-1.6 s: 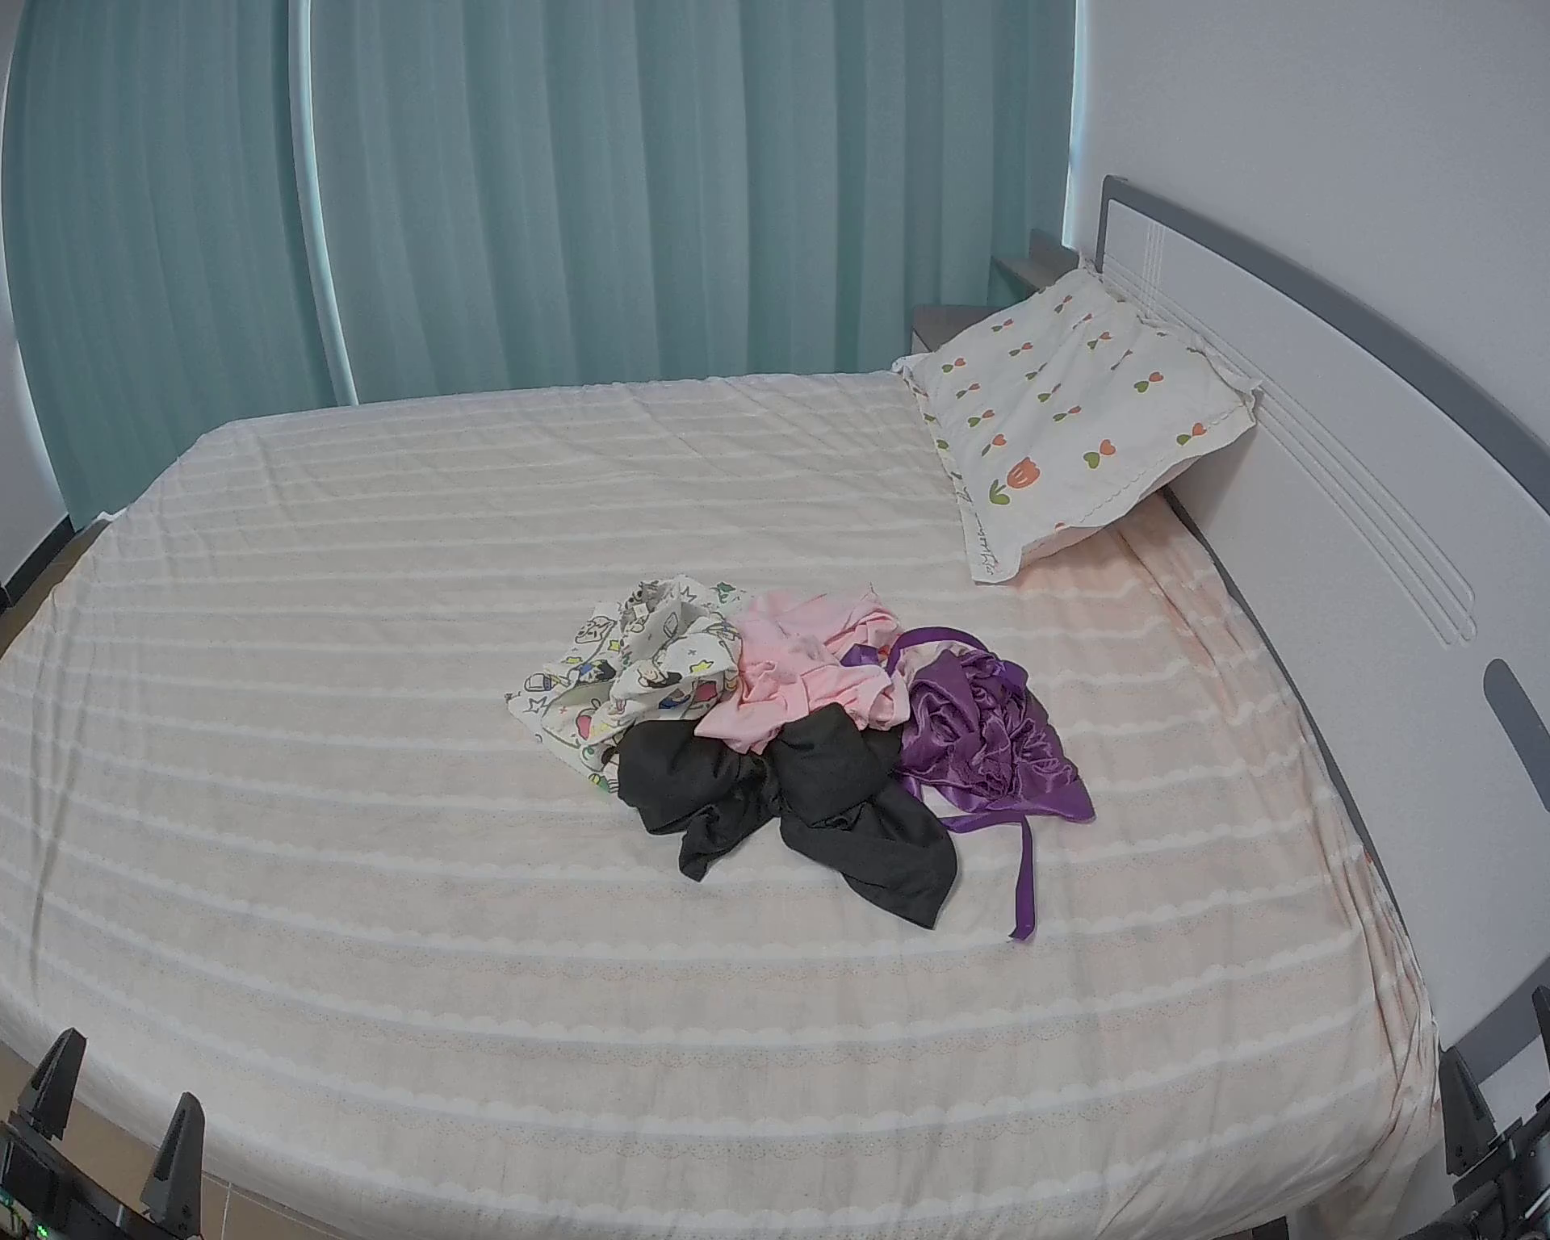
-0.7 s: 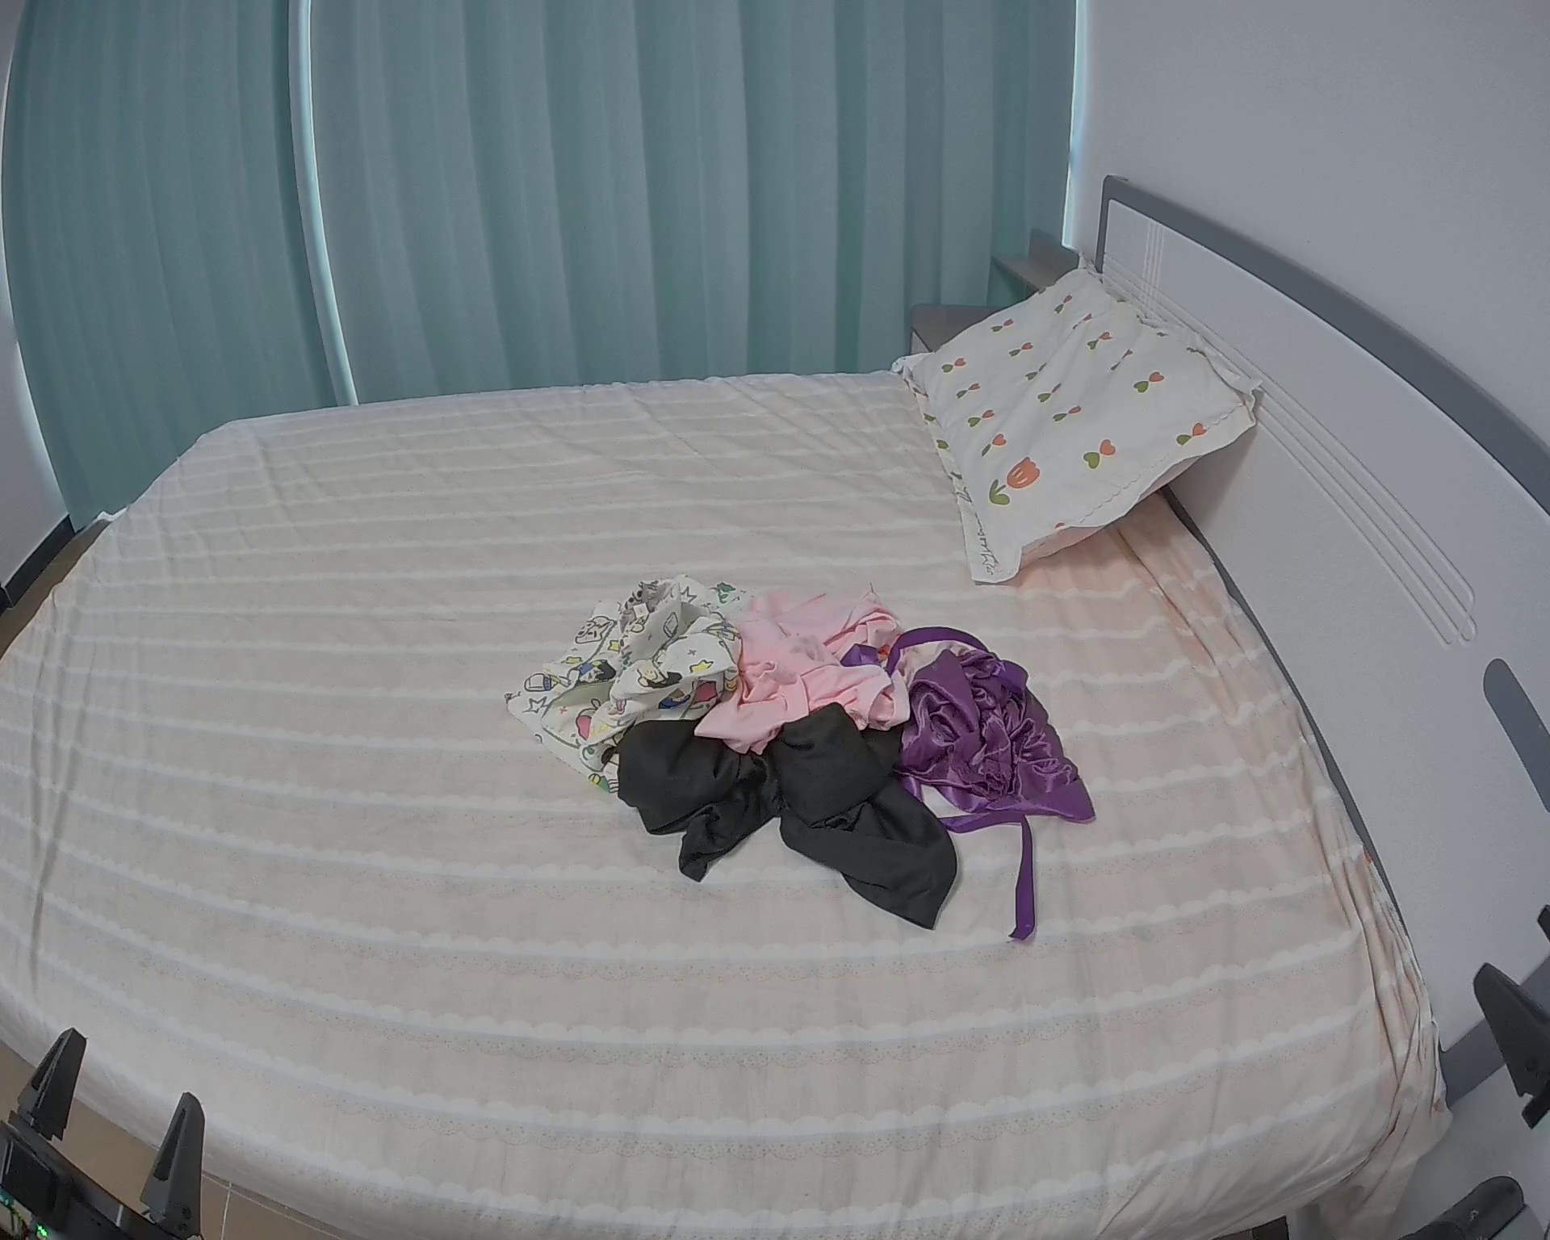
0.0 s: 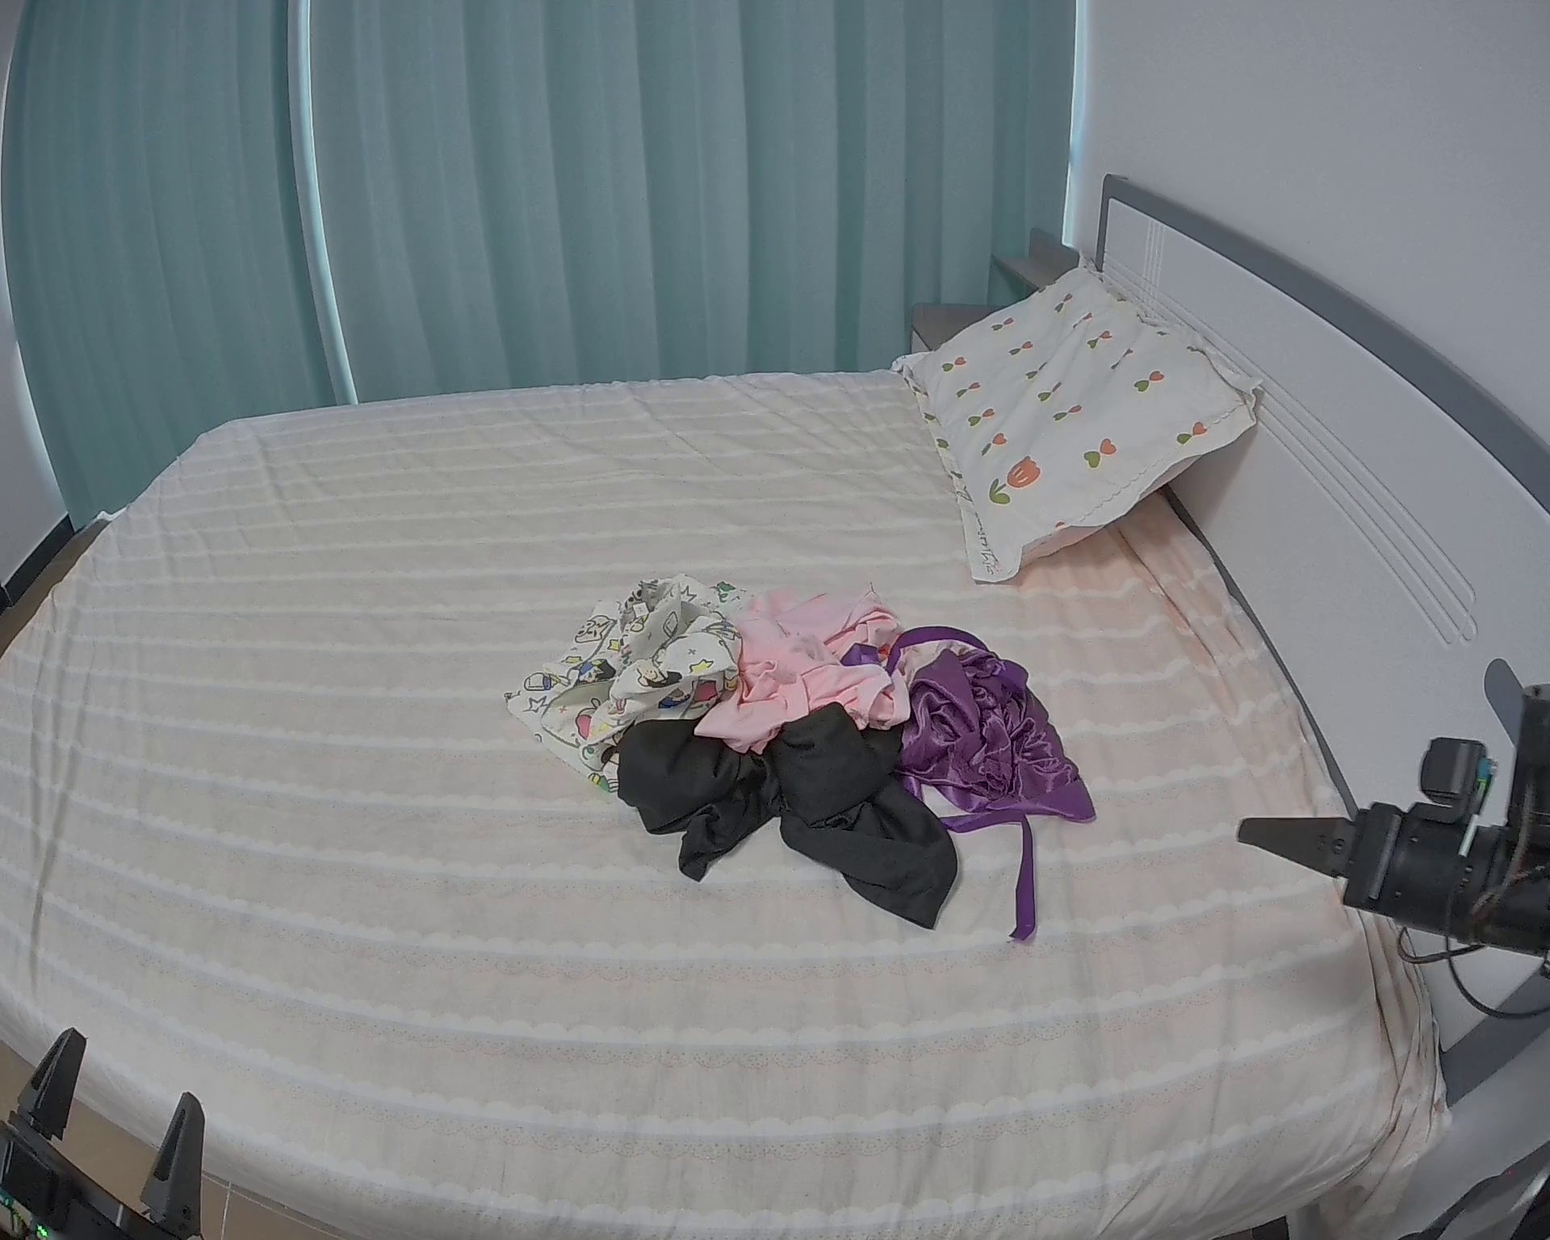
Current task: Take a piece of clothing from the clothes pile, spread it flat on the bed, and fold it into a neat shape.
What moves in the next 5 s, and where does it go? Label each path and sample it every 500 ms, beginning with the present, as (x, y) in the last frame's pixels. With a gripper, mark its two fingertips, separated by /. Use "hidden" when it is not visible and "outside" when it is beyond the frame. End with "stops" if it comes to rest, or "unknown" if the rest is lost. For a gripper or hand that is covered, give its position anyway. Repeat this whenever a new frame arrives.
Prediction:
black t-shirt: (792, 802) (792, 802) (792, 802) (792, 802) (797, 804) (825, 818) (852, 838) (856, 840) (859, 854) (859, 863) (857, 867)
robot's left gripper: (78, 1034)/(188, 1095) (78, 1034)/(188, 1095) (78, 1034)/(188, 1095) (78, 1034)/(188, 1095) (78, 1034)/(188, 1095) (78, 1034)/(188, 1096) (33, 978)/(134, 1072) (165, 889)/(273, 1014) (444, 891)/(566, 987) (623, 906)/(755, 960) (693, 897)/(819, 937)
robot's right gripper: (1246, 824)/(1309, 849) (1059, 782)/(1136, 835) (950, 786)/(1032, 836) (882, 816)/(966, 860) (894, 856)/(902, 861) (972, 899)/(977, 903) (1033, 900)/(1036, 905) (1050, 875)/(1052, 880) (1034, 902)/(1036, 907) (1010, 945)/(1011, 950) (1021, 894)/(1022, 899)

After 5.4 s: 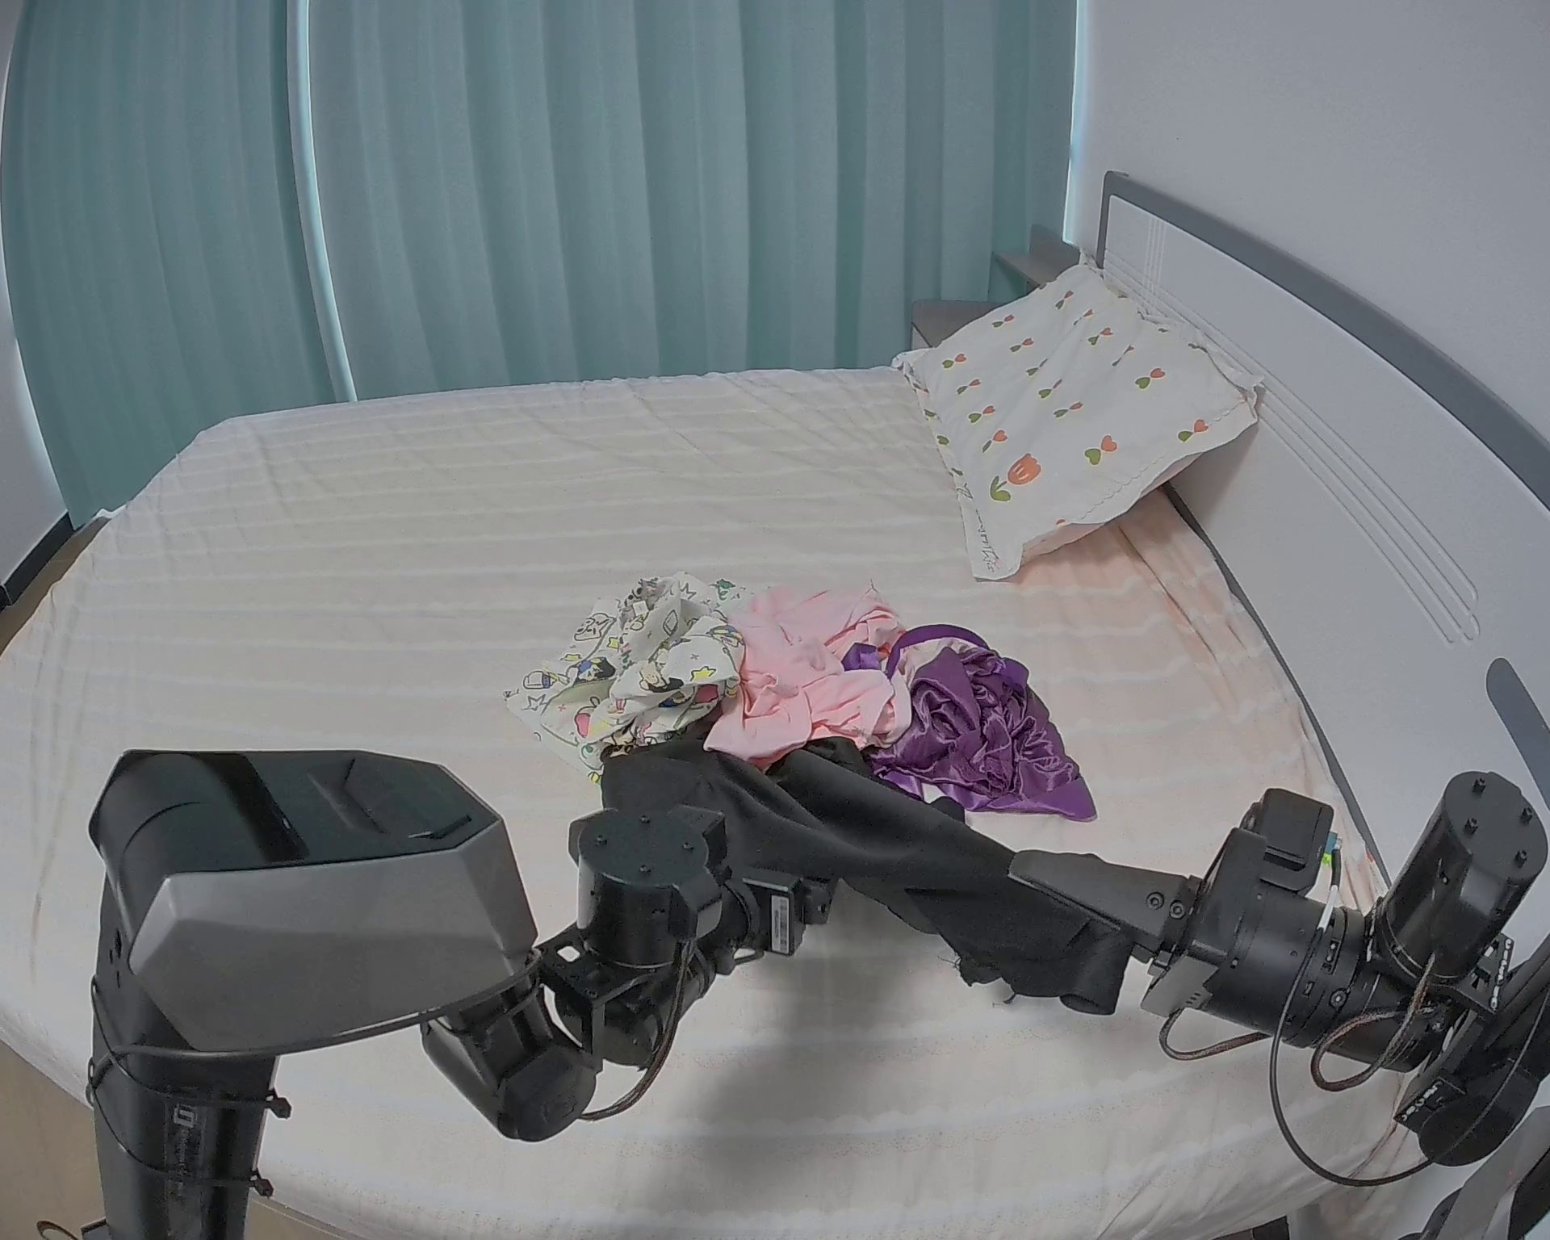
black t-shirt: (857, 855) (881, 843) (872, 845) (826, 850) (809, 896) (807, 893) (799, 894) (819, 896) (821, 911) (826, 920) (831, 925)
robot's left gripper: (700, 823)/(827, 846) (640, 765)/(696, 764) (603, 772)/(612, 771) (555, 773)/(566, 771) (538, 796)/(548, 793) (549, 831)/(558, 827) (544, 846)/(554, 842) stops
robot's right gripper: (1022, 860)/(1022, 865) (1083, 795)/(1082, 802) (1091, 781)/(1090, 787) (1107, 681)/(1107, 687) (1099, 723)/(1100, 728) (1085, 758)/(1086, 763) (1081, 762)/(1082, 767) (1092, 746)/(1093, 751) stops

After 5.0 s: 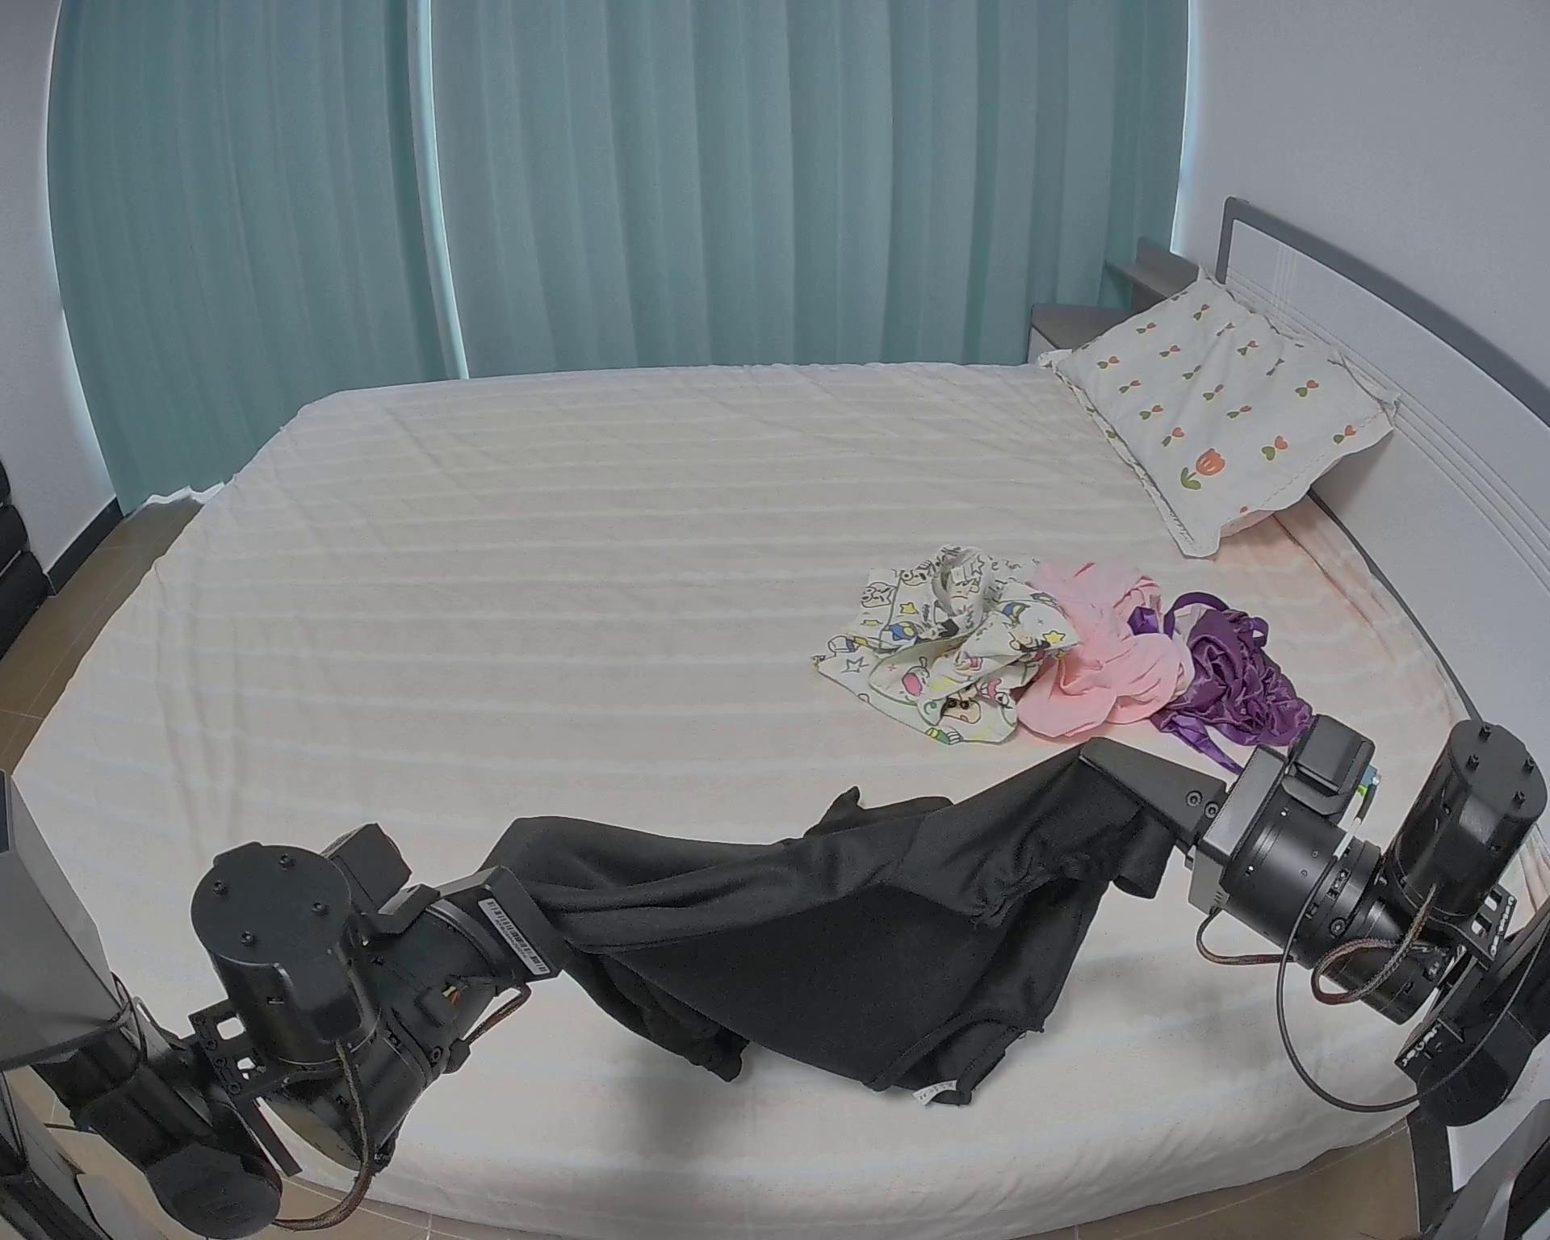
black t-shirt: (831, 925) (831, 928) (833, 930) (837, 925) (866, 858) (912, 750) (937, 706) (930, 758) (879, 819) (829, 879) (808, 908)
robot's left gripper: (534, 843)/(543, 840) (532, 839)/(541, 835) (536, 843)/(545, 840) (546, 851)/(556, 848) (536, 831)/(547, 829) (504, 762)/(515, 759) (583, 798)/(595, 795) (599, 764)/(609, 759) (609, 724)/(618, 719) (641, 752)/(673, 737) (537, 746)/(636, 710)
robot's right gripper: (1094, 745)/(1095, 750) (1096, 745)/(1097, 750) (1095, 747)/(1097, 752) (1096, 763)/(1098, 768) (1177, 694)/(1177, 699) (1307, 454)/(1305, 464) (1379, 233)/(1379, 245) (1235, 326)/(1237, 336) (1150, 408)/(1152, 416) (1076, 517)/(1090, 544) (1047, 550)/(1103, 627)

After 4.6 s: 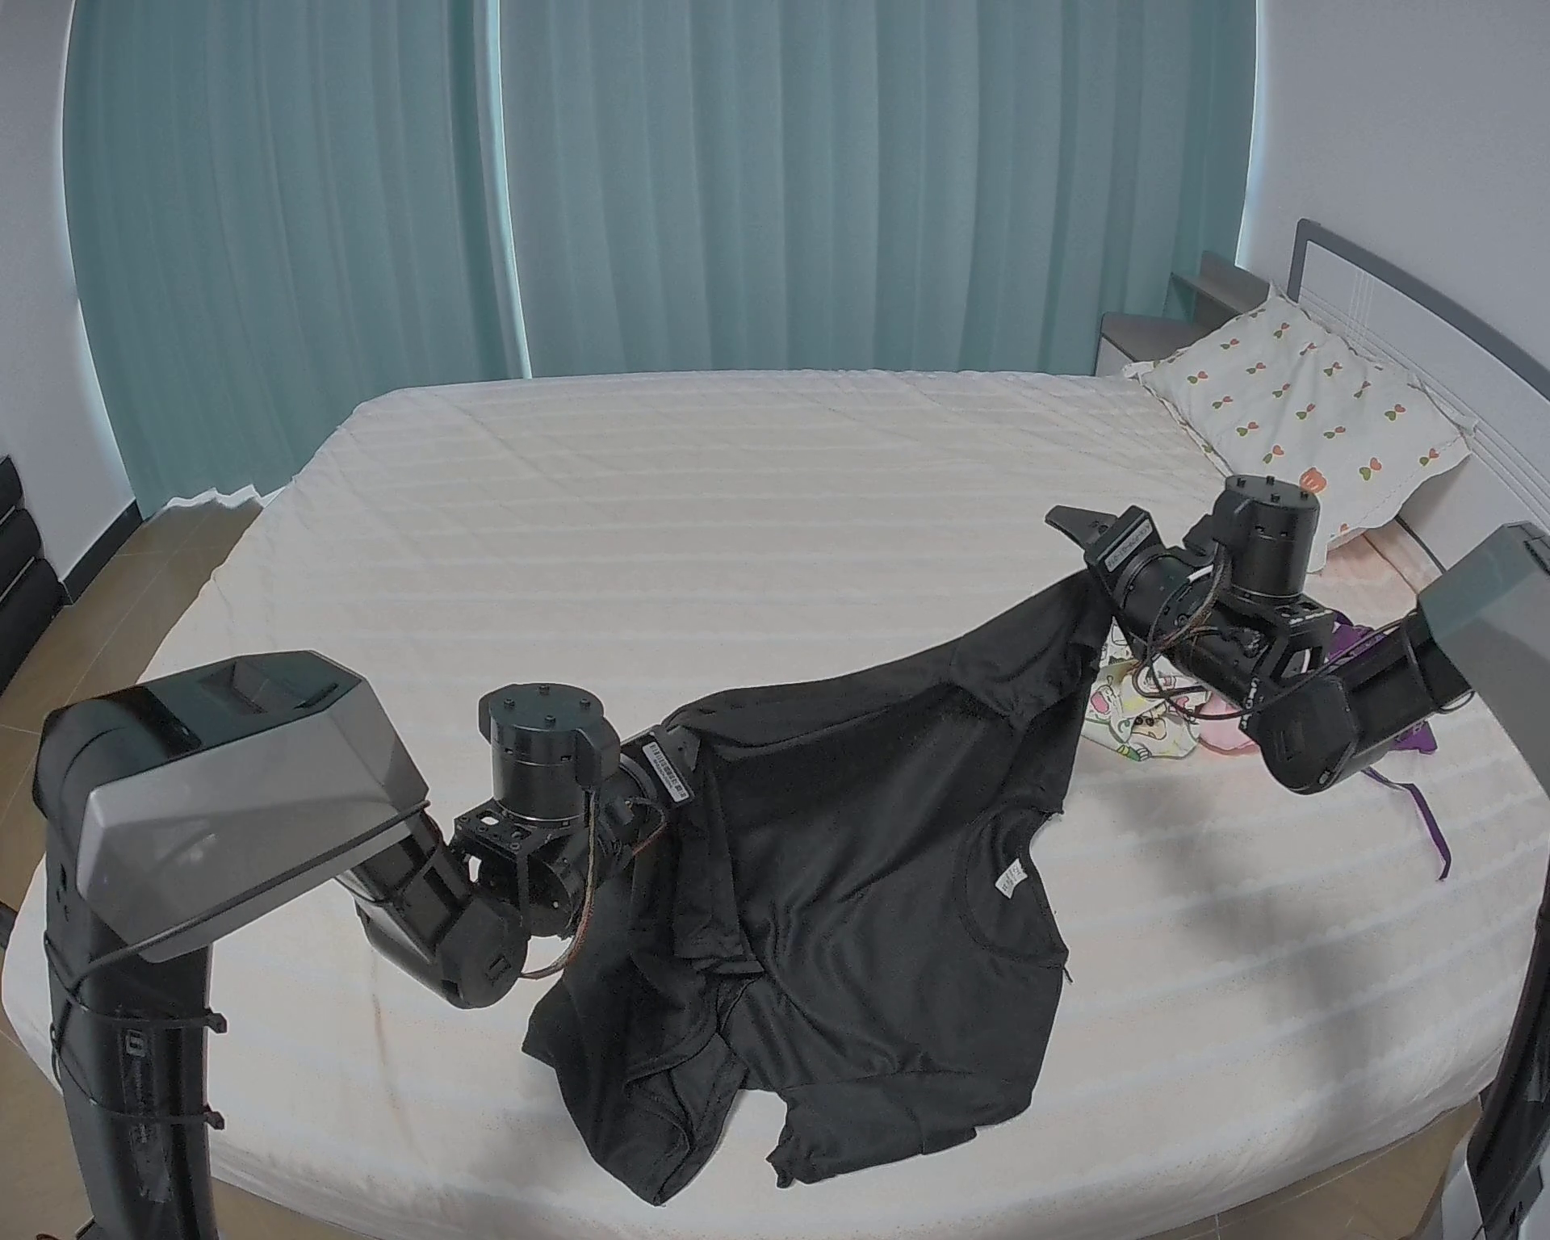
black t-shirt: (819, 891) (805, 912) (793, 918) (785, 906) (787, 918) (789, 924) (790, 929) (790, 930) (790, 930) (792, 930) (821, 936)
robot's left gripper: (619, 757)/(689, 723) (527, 735)/(626, 702) (509, 715)/(608, 695) (482, 610)/(580, 587) (497, 689)/(592, 664) (497, 732)/(592, 705) (508, 769)/(599, 735) (514, 791)/(593, 731) (494, 873)/(570, 802) (514, 930)/(594, 860) (531, 943)/(612, 879)
robot's right gripper: (1055, 516)/(1089, 577) (1046, 569)/(1106, 640) (1050, 676)/(1113, 737) (1037, 813)/(1106, 862) (1003, 891)/(1079, 928) (1033, 920)/(1038, 922) (1118, 890)/(1122, 892) (1003, 874)/(1083, 912) (973, 901)/(1051, 932) (1059, 932)/(1063, 934) (1094, 937)/(1099, 939)

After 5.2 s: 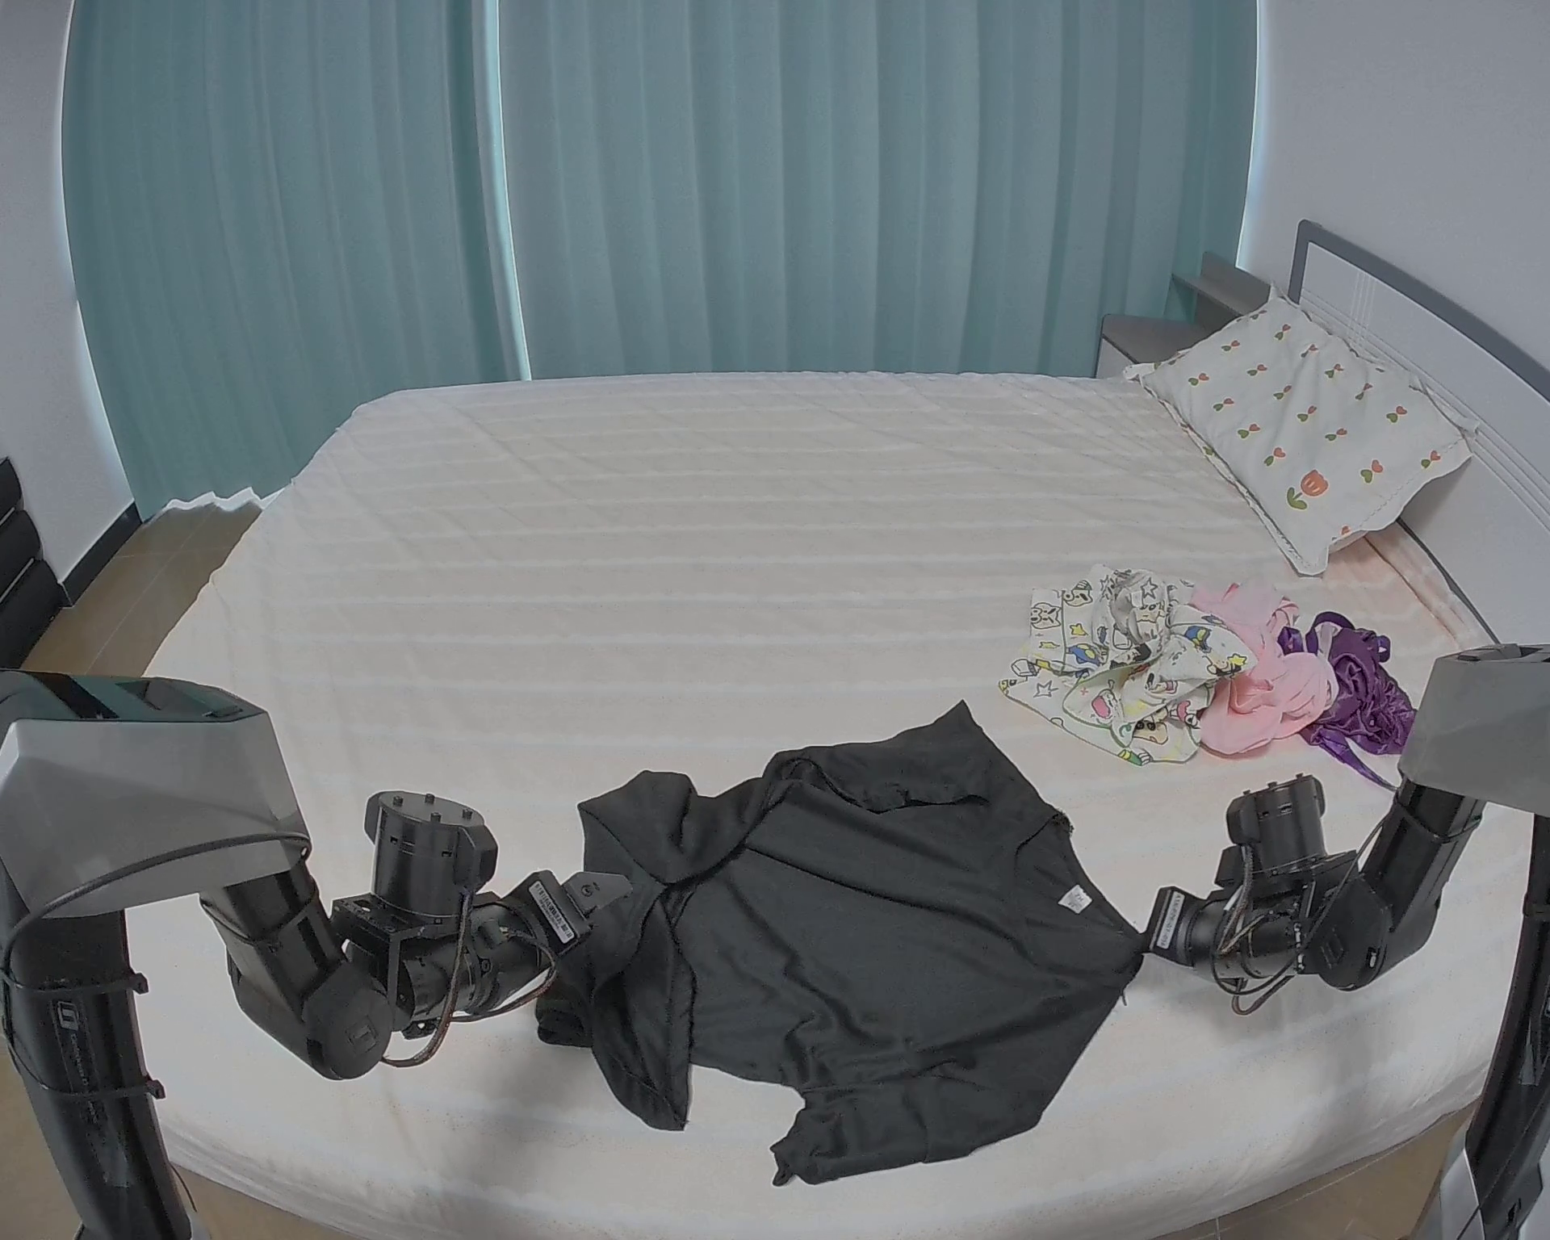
robot's left gripper: (541, 949)/(622, 886) (578, 915)/(667, 862) (637, 879)/(744, 845) (632, 872)/(738, 840) (670, 871)/(676, 869) (554, 805)/(559, 804) (573, 843)/(670, 819) (602, 890)/(714, 882) (626, 899)/(642, 898) (500, 816)/(505, 815) (418, 793)/(494, 763)

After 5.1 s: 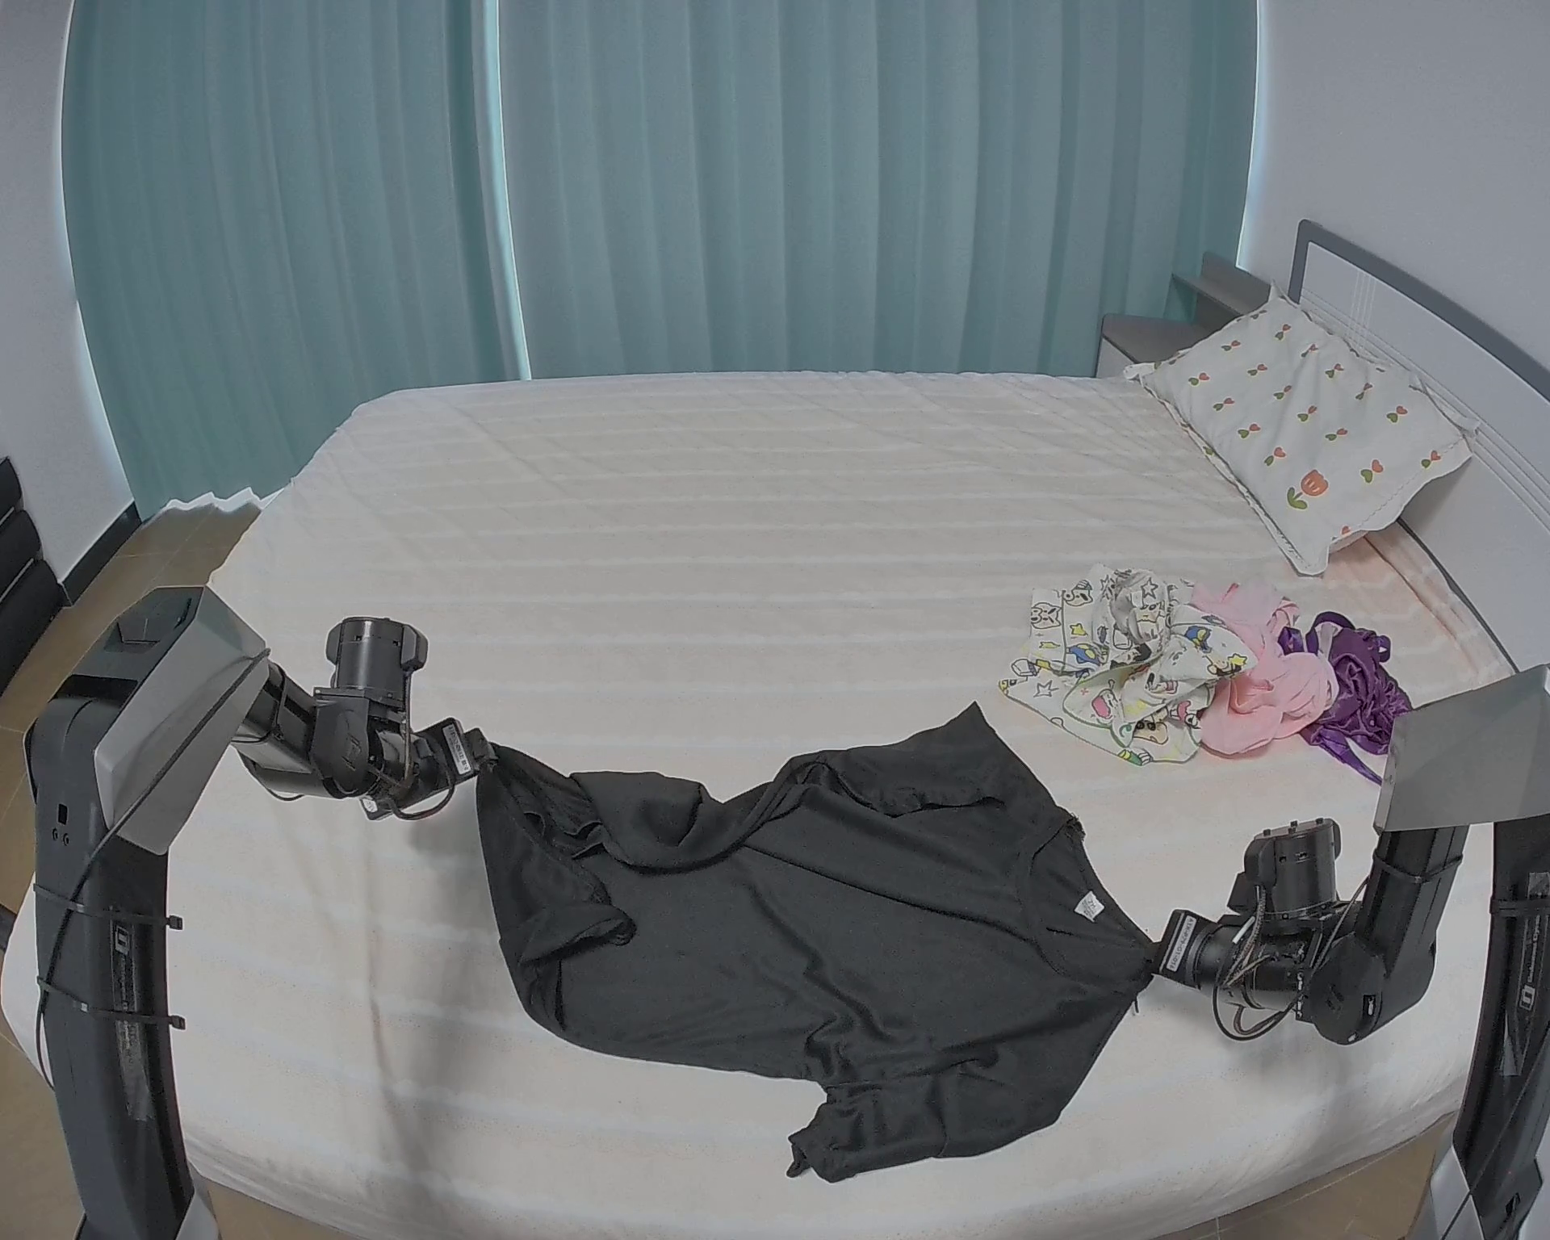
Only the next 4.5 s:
black t-shirt: (823, 928) (820, 926) (816, 925) (816, 925) (816, 925) (816, 925) (809, 925) (802, 947) (795, 987) (783, 1010)
robot's left gripper: (404, 795)/(487, 758) (351, 781)/(424, 735) (359, 794)/(430, 741) (466, 856)/(559, 817) (508, 867)/(613, 852) (549, 882)/(555, 881) (460, 924)/(467, 924) (366, 1042)/(373, 1043) (340, 1134)/(347, 1135) (286, 1140)/(407, 1168)
robot's right gripper: (1153, 948)/(1157, 950) (1154, 948)/(1159, 950) (1153, 949)/(1157, 951) (1150, 950)/(1155, 952) (1150, 950)/(1154, 952) (1149, 950)/(1153, 952) (1151, 951)/(1155, 953) (1171, 925)/(1175, 927) (1202, 952)/(1206, 954) (1170, 988)/(1249, 998)

